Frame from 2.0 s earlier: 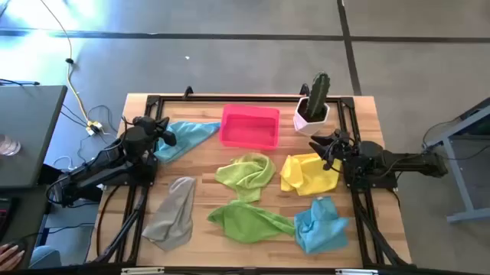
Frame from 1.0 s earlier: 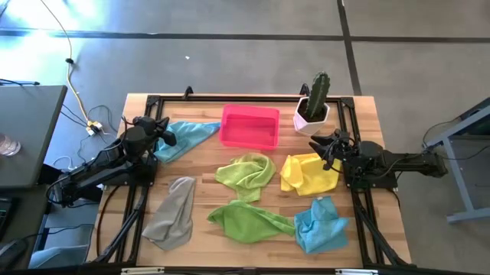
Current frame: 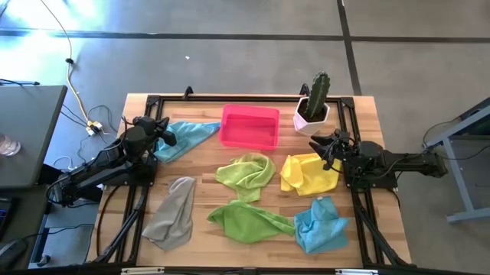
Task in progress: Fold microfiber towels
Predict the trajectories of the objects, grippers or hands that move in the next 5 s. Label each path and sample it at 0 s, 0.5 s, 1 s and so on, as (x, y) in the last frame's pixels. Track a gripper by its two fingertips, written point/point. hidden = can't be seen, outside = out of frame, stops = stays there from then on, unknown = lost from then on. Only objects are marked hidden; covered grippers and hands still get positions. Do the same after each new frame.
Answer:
robot's left gripper: (169, 119)/(169, 119) (169, 119)/(169, 119) (169, 119)/(169, 119) (169, 119)/(169, 119) (168, 116)/(168, 116) (169, 112)/(169, 112) (181, 121)/(181, 121) (185, 121)/(185, 121) (209, 123)/(209, 123) (229, 141)/(229, 141) (237, 166)/(237, 166)
robot's right gripper: (309, 142)/(310, 137) (309, 142)/(310, 137) (309, 142)/(310, 137) (309, 142)/(310, 137) (309, 142)/(311, 137) (309, 141)/(311, 136) (309, 141)/(311, 136) (314, 135)/(316, 130) (315, 130)/(317, 124) (295, 132)/(298, 125) (273, 151)/(275, 145)

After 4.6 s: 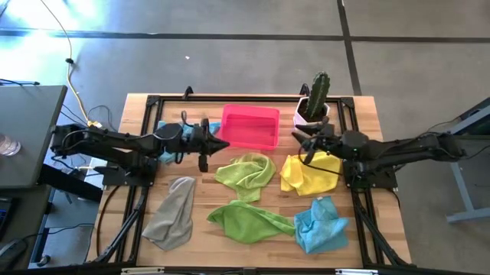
light green towel: (247, 175) (247, 175) (247, 175) (241, 174) (225, 173) (195, 166) (191, 165) stops
green towel: (249, 222) (249, 222) (249, 222) (249, 222) (249, 222) (249, 222) (249, 222) (249, 222) (249, 222) (230, 213) (206, 202)
gray towel: (172, 217) (172, 217) (172, 217) (172, 217) (172, 217) (169, 214) (169, 213) (168, 213) (168, 213) (165, 212) (160, 211)
robot's left gripper: (231, 146)/(231, 146) (239, 170)/(239, 170) (249, 182)/(249, 182) (242, 184)/(242, 184) (220, 183)/(220, 183) (181, 168)/(181, 168) (196, 170)/(196, 170) (229, 207)/(229, 207) (227, 216)/(227, 216) (187, 206)/(187, 206) (163, 189)/(163, 189)
robot's right gripper: (290, 132)/(294, 126) (270, 157)/(272, 152) (266, 180)/(267, 175) (258, 187)/(259, 180) (261, 182)/(263, 175) (262, 181)/(264, 174) (257, 189)/(259, 182) (265, 201)/(267, 194) (289, 207)/(293, 201) (290, 206)/(294, 200) (287, 196)/(290, 189)

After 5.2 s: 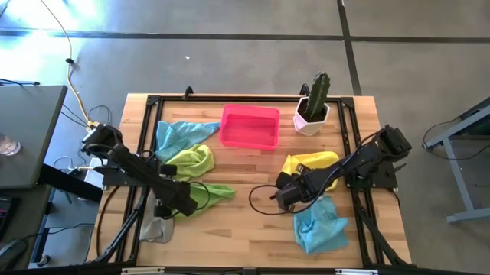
yellow towel: (310, 173) (311, 173) (310, 173) (310, 173) (310, 173) (310, 173) (310, 173) (305, 176) (294, 183) (283, 190) (277, 193)
green towel: (196, 198) (193, 198) (192, 198) (178, 198) (167, 199) stops
robot's left gripper: (164, 190)/(164, 190) (212, 195)/(212, 195) (221, 193)/(221, 193) (202, 189)/(202, 189) (173, 183)/(173, 183) (179, 190)/(179, 190) (191, 195)/(191, 195) (198, 197)/(198, 197) (217, 200)/(217, 200) (243, 213)/(243, 213) (257, 201)/(256, 204)
robot's right gripper: (285, 190)/(288, 184) (274, 185)/(278, 179) (271, 191)/(275, 185) (272, 193)/(275, 187) (278, 191)/(282, 185) (290, 186)/(295, 181) (293, 186)/(298, 181) (300, 187)/(303, 183) (287, 192)/(287, 192) (273, 197)/(273, 197) (267, 200)/(267, 200)

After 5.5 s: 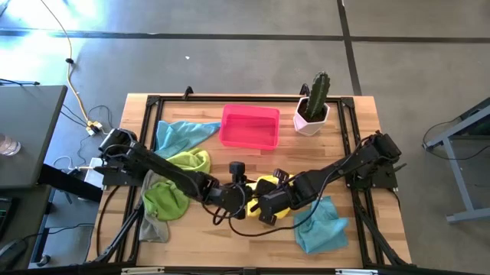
robot's left gripper: (256, 183)/(256, 190) (249, 183)/(249, 188) (249, 195)/(249, 195) (244, 212)/(244, 212) (229, 206)/(229, 206) (220, 202)/(220, 202) (219, 202)/(219, 202) (218, 204)/(218, 204) (218, 204)/(218, 204) (216, 207)/(216, 207) (213, 204)/(213, 204)
robot's right gripper: (262, 197)/(262, 197) (261, 195)/(261, 195) (260, 195)/(261, 192) (258, 195)/(260, 188) (265, 206)/(268, 199) (269, 225)/(272, 218) (276, 223)/(277, 218) (281, 222)/(282, 218) (278, 218)/(280, 210) (280, 213)/(280, 210) (283, 210)/(283, 210)

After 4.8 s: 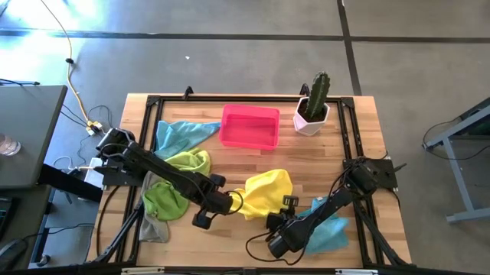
yellow towel: (264, 195) (260, 194) (243, 180) (237, 167) (244, 161) (248, 172) (252, 185) (251, 180) (245, 170) (244, 163) (247, 163)
robot's left gripper: (216, 206)/(216, 206) (213, 197)/(213, 197) (210, 165)/(210, 165) (211, 137)/(211, 137) (214, 124)/(214, 124) (216, 181)/(216, 181) (216, 195)/(216, 195) (227, 166)/(227, 166) (226, 148)/(226, 148) (222, 139)/(222, 139) (219, 146)/(219, 146)
robot's right gripper: (283, 212)/(283, 212) (282, 197)/(282, 197) (273, 184)/(272, 183) (275, 158)/(275, 158) (281, 138)/(281, 138) (276, 187)/(276, 187) (280, 197)/(280, 197) (280, 184)/(280, 184) (284, 172)/(284, 172) (282, 161)/(282, 161) (283, 162)/(283, 162)

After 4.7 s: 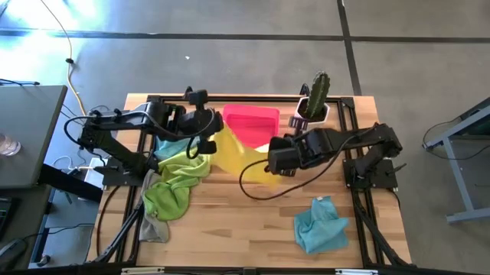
yellow towel: (243, 157) (250, 168) (252, 180) (255, 192) (256, 196) (257, 197) (258, 196) (258, 196) (258, 195) (260, 192) (262, 189)
robot's left gripper: (218, 117)/(218, 117) (218, 171)/(218, 171) (219, 196)/(219, 196) (217, 203)/(217, 203) stops
robot's right gripper: (282, 141)/(282, 141) (281, 182)/(281, 182) (275, 208)/(275, 208) (272, 221)/(273, 220) (274, 228)/(275, 223) (274, 249)/(277, 242) (275, 243)/(279, 236) (278, 244)/(282, 237) (276, 231)/(280, 225) (283, 224)/(287, 219) (298, 221)/(302, 216)

